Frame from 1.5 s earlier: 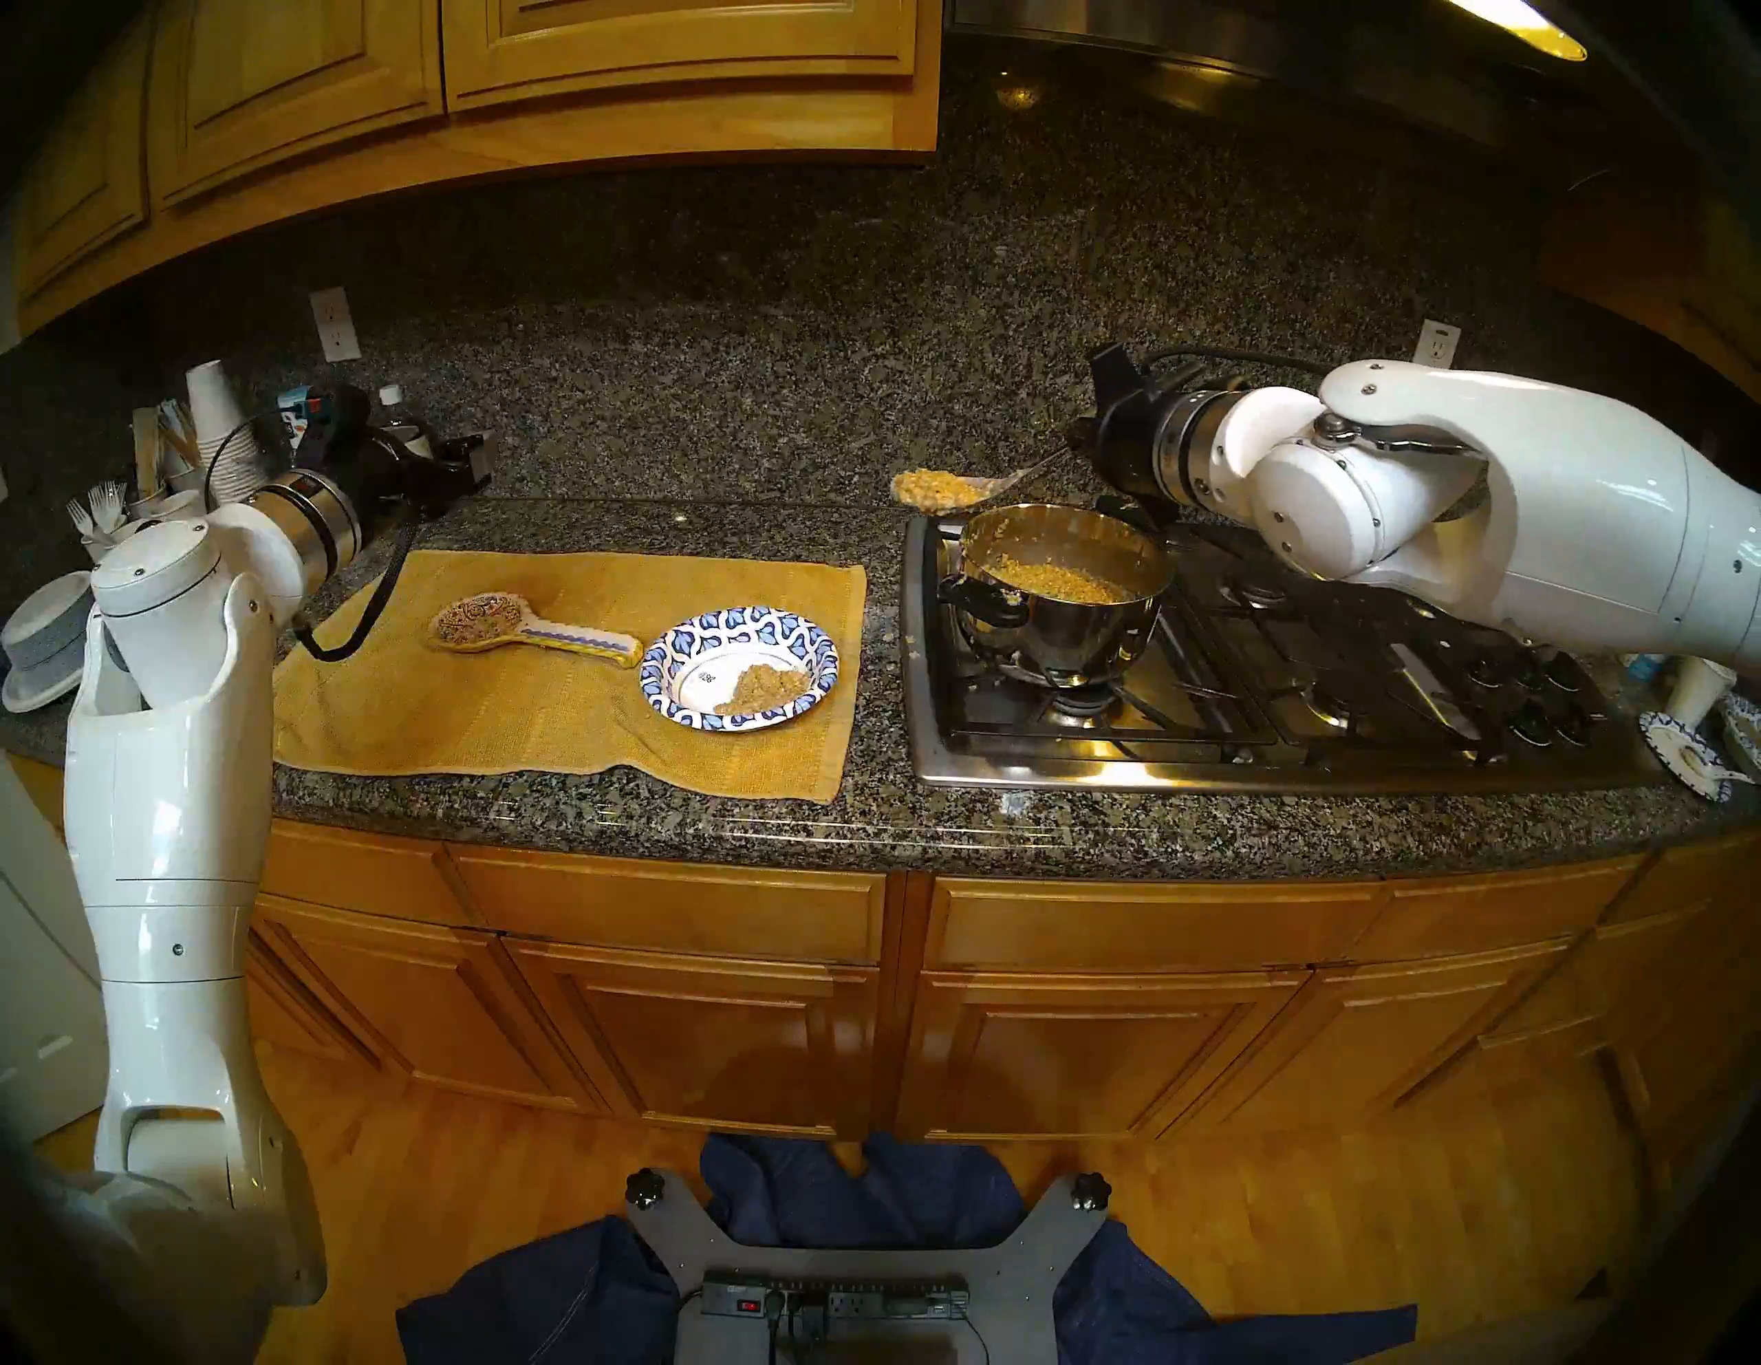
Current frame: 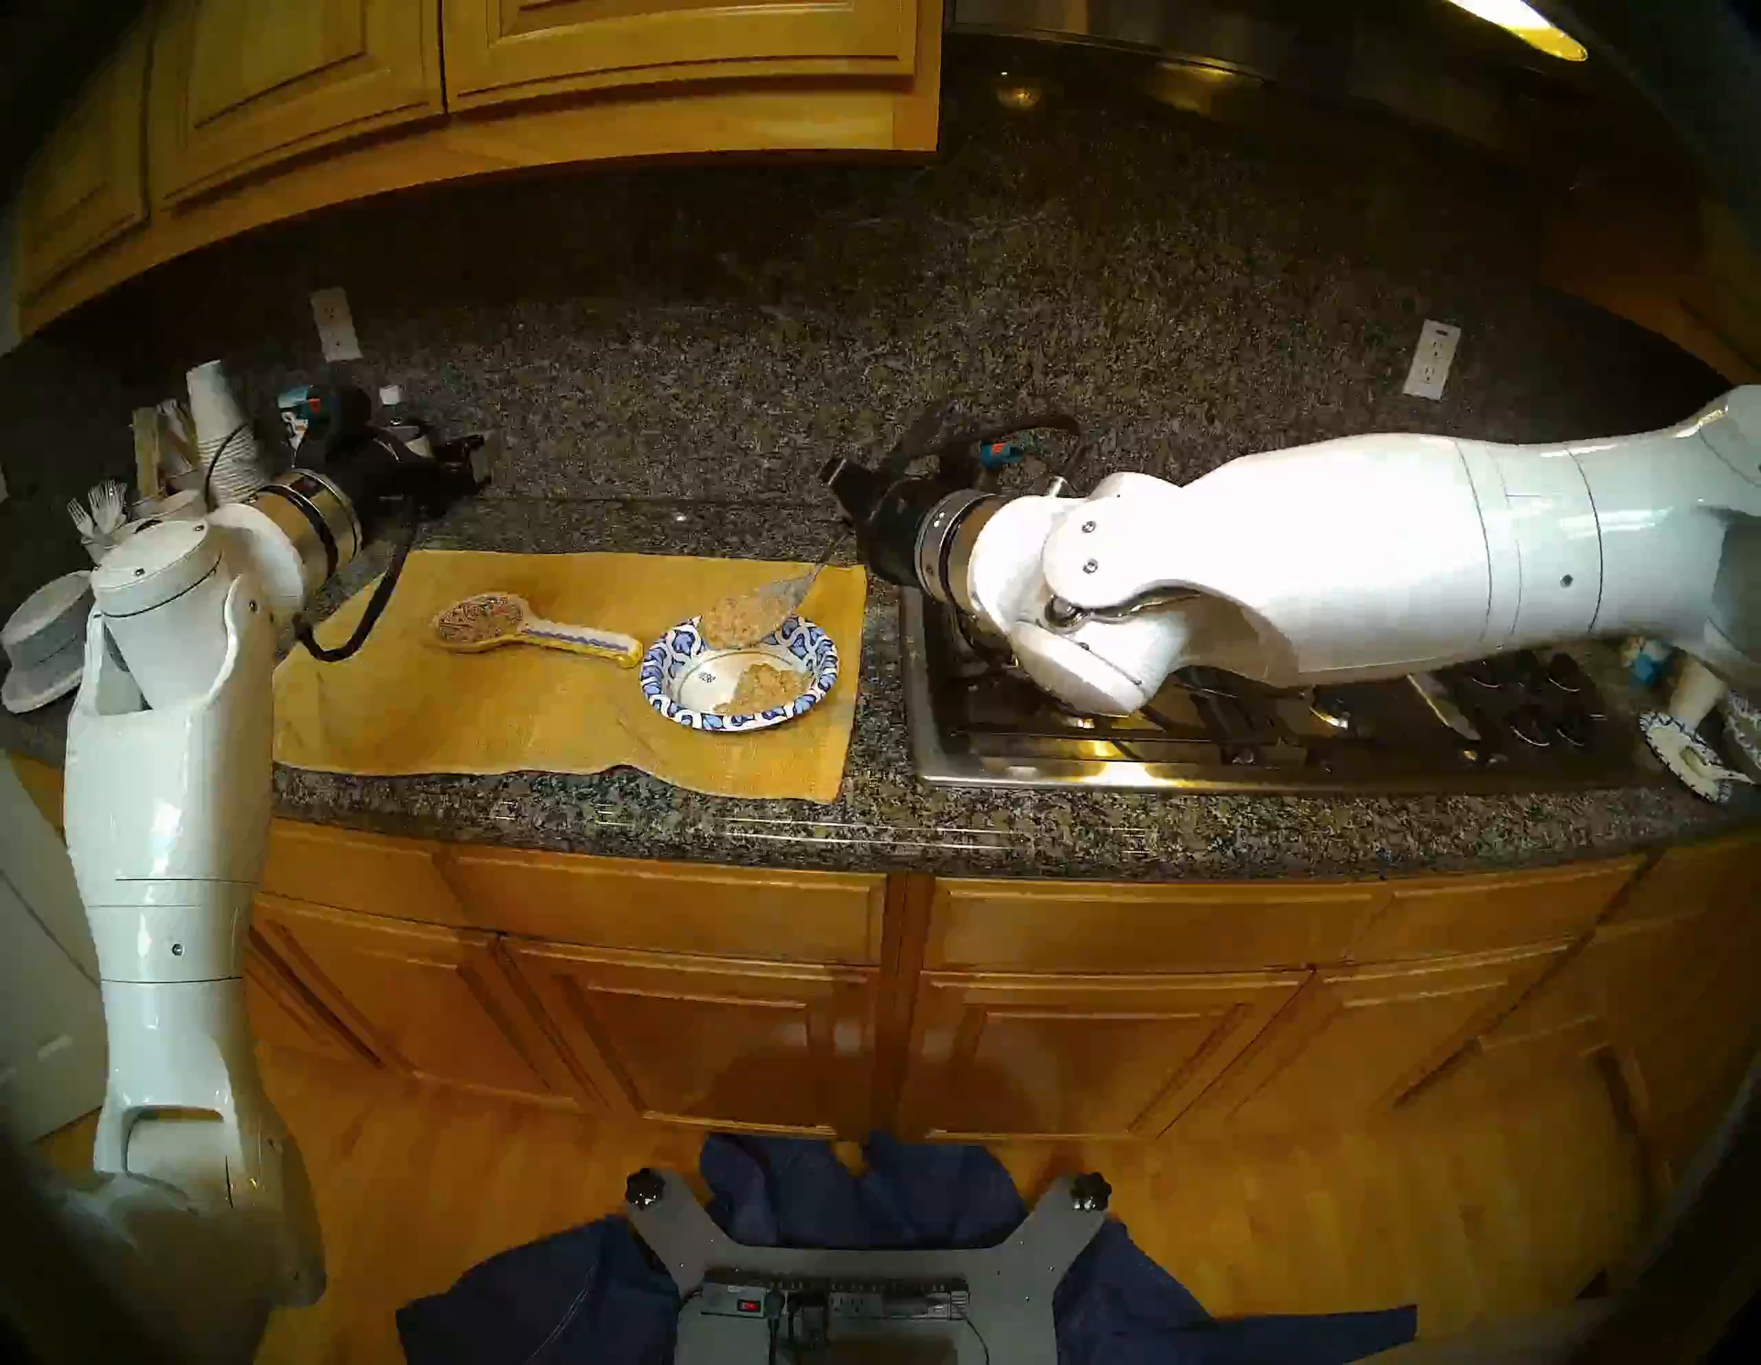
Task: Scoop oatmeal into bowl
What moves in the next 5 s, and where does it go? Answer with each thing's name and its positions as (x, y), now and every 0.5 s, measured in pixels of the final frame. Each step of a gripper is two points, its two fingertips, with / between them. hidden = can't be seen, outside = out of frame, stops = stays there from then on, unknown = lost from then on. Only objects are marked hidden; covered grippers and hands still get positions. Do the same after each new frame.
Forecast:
metal serving spoon with black handle: (820, 542) (803, 561) (785, 578) (752, 578) (724, 587) (710, 604) (699, 603) (701, 578) (695, 555) (736, 477) (823, 391)
scoop of oatmeal: (743, 619) (750, 651) (756, 680) (750, 684) (749, 688) (751, 688) hidden (751, 688) stops
robot's right gripper: (867, 508)/(865, 507) (837, 528)/(834, 527) (806, 550)/(804, 551) (770, 543)/(767, 544) (726, 547)/(724, 549) (713, 579)/(712, 581) (702, 582)/(701, 585) (694, 552)/(694, 555) (702, 545)/(701, 548) (733, 479)/(731, 481) (839, 361)/(836, 362)

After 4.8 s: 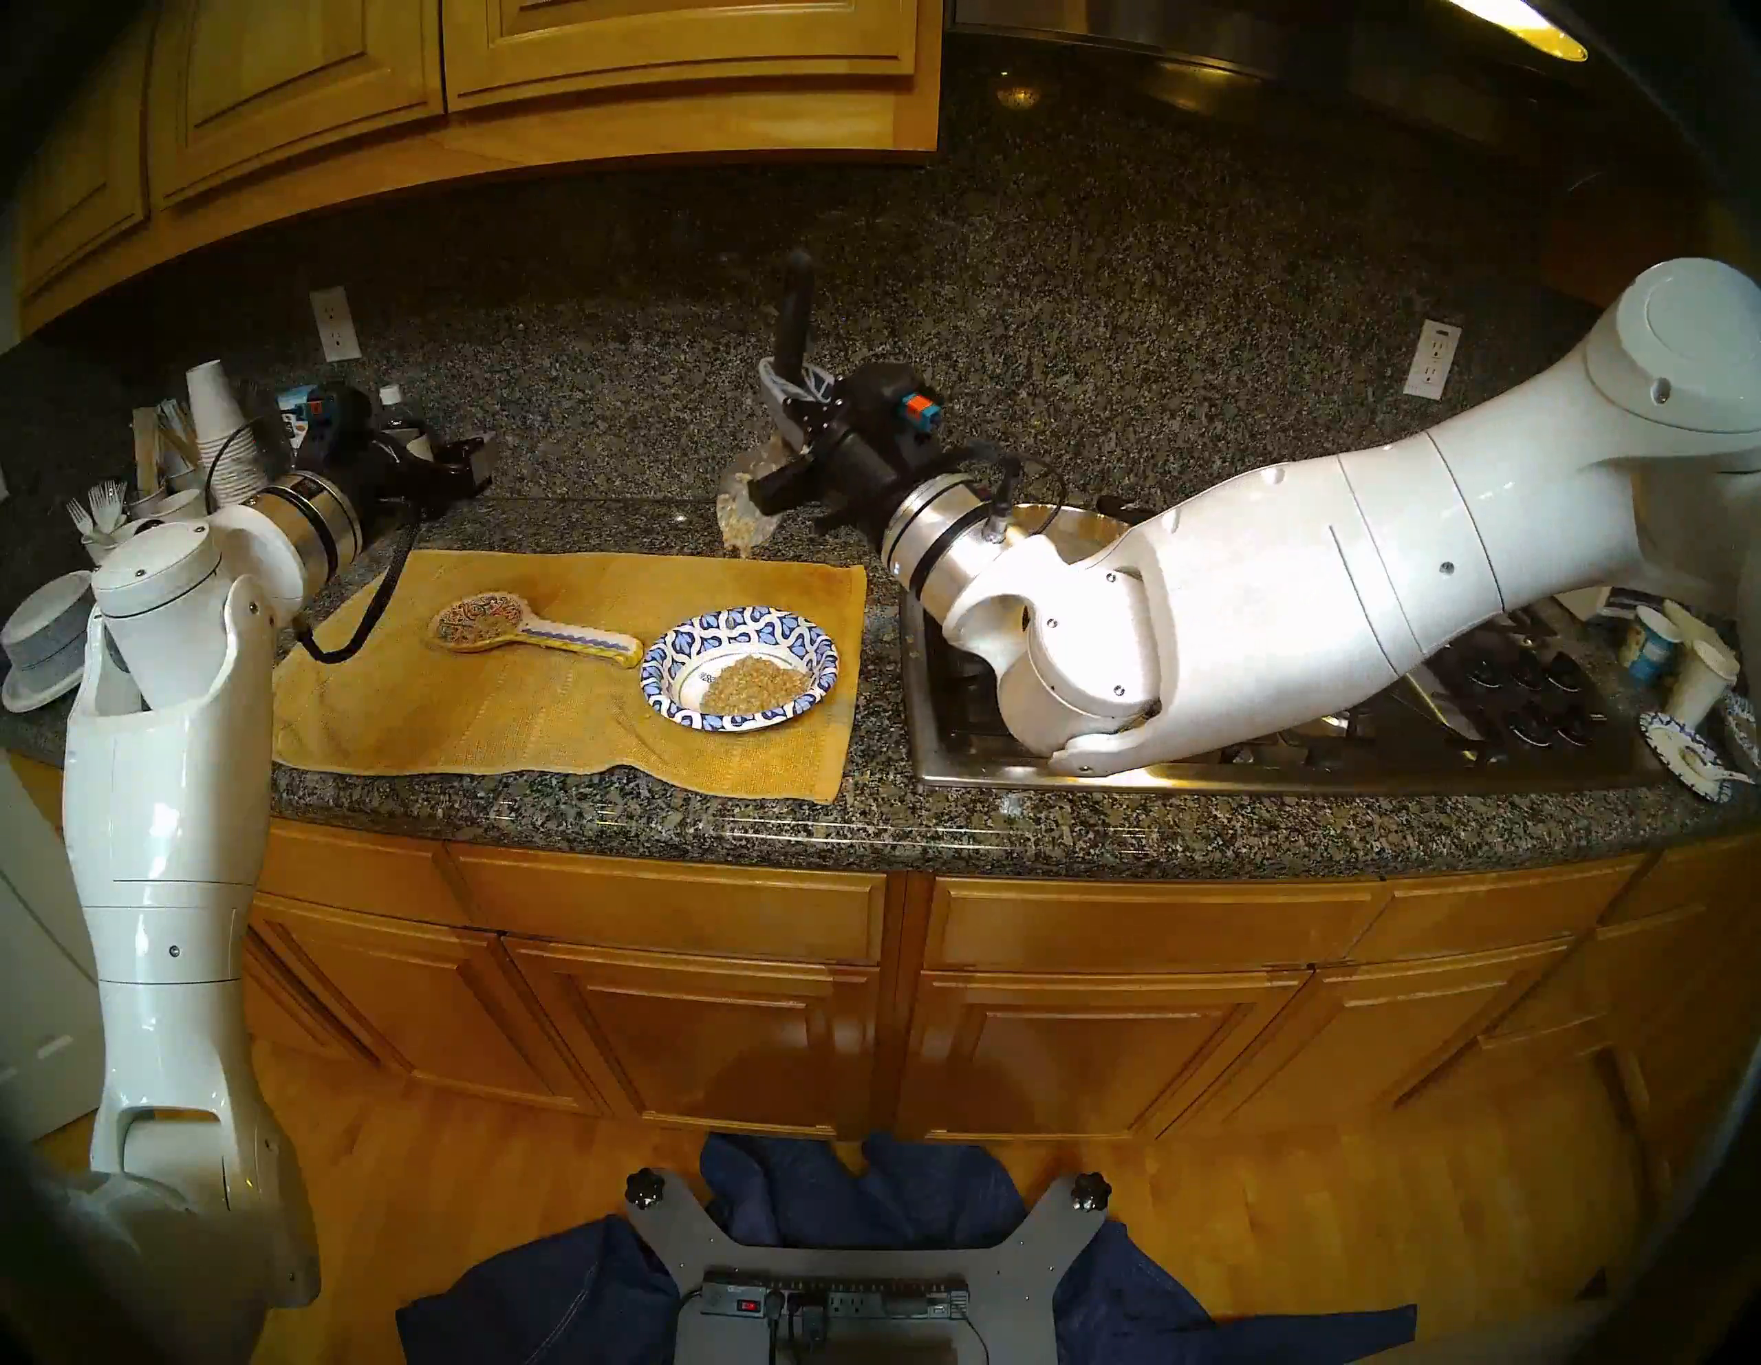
metal serving spoon with black handle: (768, 421) (905, 347) (1070, 322) (1107, 378) (1143, 434) (1161, 479) (1116, 485) (1128, 516) (1152, 532) (1158, 537) (1165, 542)
robot's right gripper: (787, 403)/(784, 404) (917, 325)/(915, 325) (1095, 288)/(1092, 287) (1217, 359)/(1215, 358) (1251, 448)/(1249, 446) (1207, 449)/(1205, 448) (1140, 462)/(1137, 462) (1149, 508)/(1147, 507) (1188, 529)/(1186, 528) (1221, 550)/(1198, 539) (1339, 423)/(1272, 368)

